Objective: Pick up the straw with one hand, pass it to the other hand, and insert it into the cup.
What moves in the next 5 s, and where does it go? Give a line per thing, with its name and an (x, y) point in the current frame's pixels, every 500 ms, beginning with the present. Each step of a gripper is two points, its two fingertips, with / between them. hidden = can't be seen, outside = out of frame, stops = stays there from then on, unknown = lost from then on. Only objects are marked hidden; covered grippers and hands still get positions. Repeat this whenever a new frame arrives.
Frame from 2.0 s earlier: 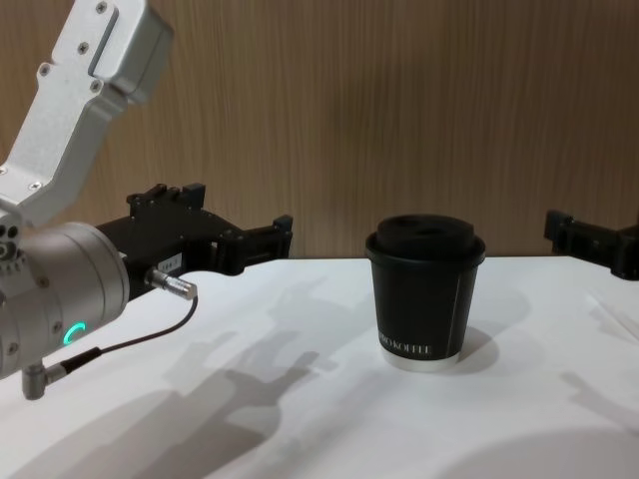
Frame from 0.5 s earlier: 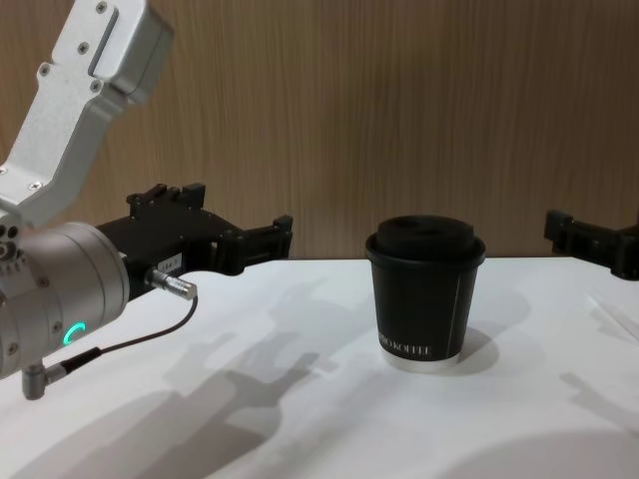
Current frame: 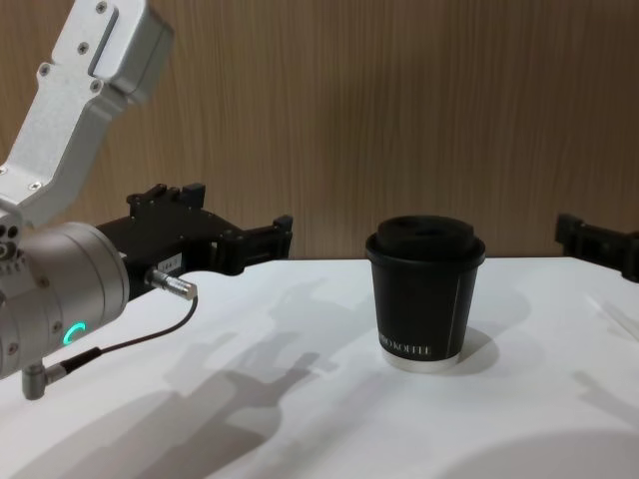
right gripper: (564, 231)/(637, 222) (611, 257)/(637, 249) (610, 283)/(637, 273) (614, 309)/(637, 297) (619, 327)/(637, 314) (619, 341)/(637, 327) (618, 354)/(637, 339) (622, 359)/(637, 344) (636, 357)/(637, 345) outside outside

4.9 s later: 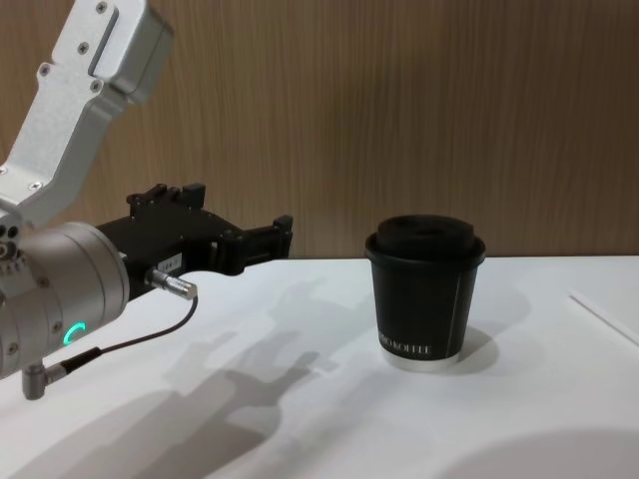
white straw: (616, 322) (614, 266) (602, 193) (554, 126) (528, 87) (522, 73) (523, 69) stops
left gripper: (197, 195)/(285, 233) (197, 195)/(285, 233) (197, 195)/(285, 233) (197, 195)/(285, 233) (197, 195)/(285, 233) (198, 193)/(286, 229) (208, 180)/(295, 202) (231, 132)/(306, 137) (276, 49)/(324, 51) (323, 1)/(350, 0) (361, 14)/(384, 0)
right gripper: outside outside (637, 220)/(637, 214) (591, 152)/(599, 143) (548, 100)/(559, 89) (524, 71)/(535, 59) (517, 62)/(528, 49) stops

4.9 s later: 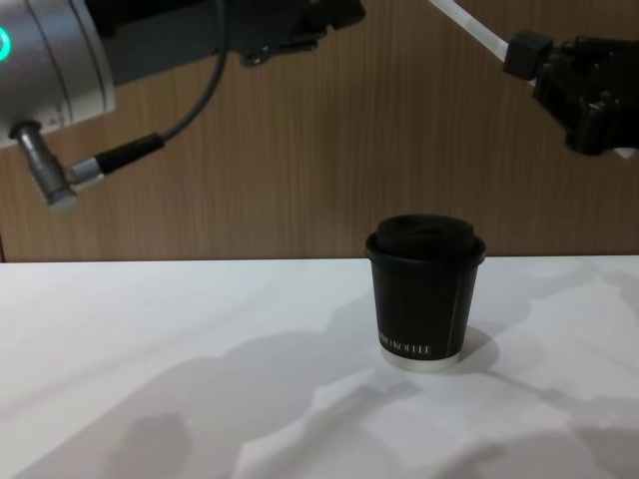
white straw: (523, 68) (523, 68) (523, 68) (523, 68) (523, 68) (523, 68) (522, 69) (519, 69) (511, 74) (503, 79) (489, 81)
left gripper: (356, 9)/(379, 0) (381, 33)/(401, 0) (399, 44)/(418, 0) (416, 56)/(435, 0) (430, 58)/(450, 0) (444, 48)/(465, 0) (460, 28)/(478, 7) (460, 26)/(472, 14) (457, 27)/(469, 16) (453, 26)/(465, 16) (446, 21)/(457, 11)
right gripper: (514, 59)/(525, 46) (514, 59)/(525, 46) (514, 59)/(525, 46) (514, 59)/(525, 46) (514, 59)/(525, 46) (514, 59)/(525, 46) (514, 59)/(525, 46) (513, 60)/(524, 47) (504, 61)/(526, 42) (493, 64)/(530, 37) (478, 73)/(540, 30)

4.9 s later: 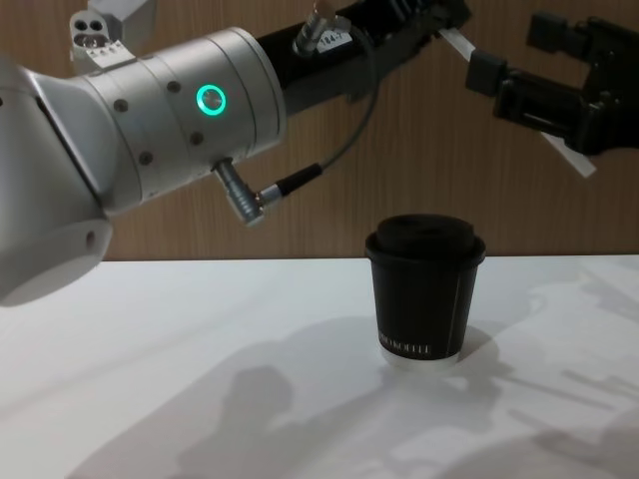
white straw: (497, 81) (457, 81) (417, 82) (410, 86) (402, 90) (396, 96) (396, 104) (395, 113) (397, 127) (402, 153) (403, 184)
left gripper: (450, 22)/(462, 11) (427, 17)/(438, 9) (404, 12)/(414, 7) (402, 20)/(412, 17) (399, 28)/(410, 26) (398, 38)/(409, 37) (399, 49)/(410, 48) (398, 56)/(409, 56) (399, 69)/(410, 69) (386, 75)/(425, 78) (369, 77)/(443, 83)

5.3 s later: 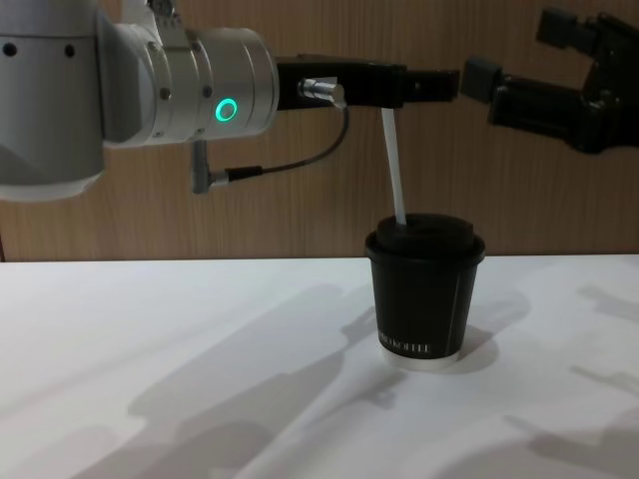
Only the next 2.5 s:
left gripper: (357, 77)/(452, 85) (356, 76)/(444, 86) (366, 70)/(456, 81) (373, 63)/(465, 74) stops
right gripper: (473, 78)/(548, 26) (487, 18)/(559, 0) (481, 7)/(554, 0) (444, 0)/(519, 0) (417, 0)/(491, 0) (410, 0)/(484, 0)

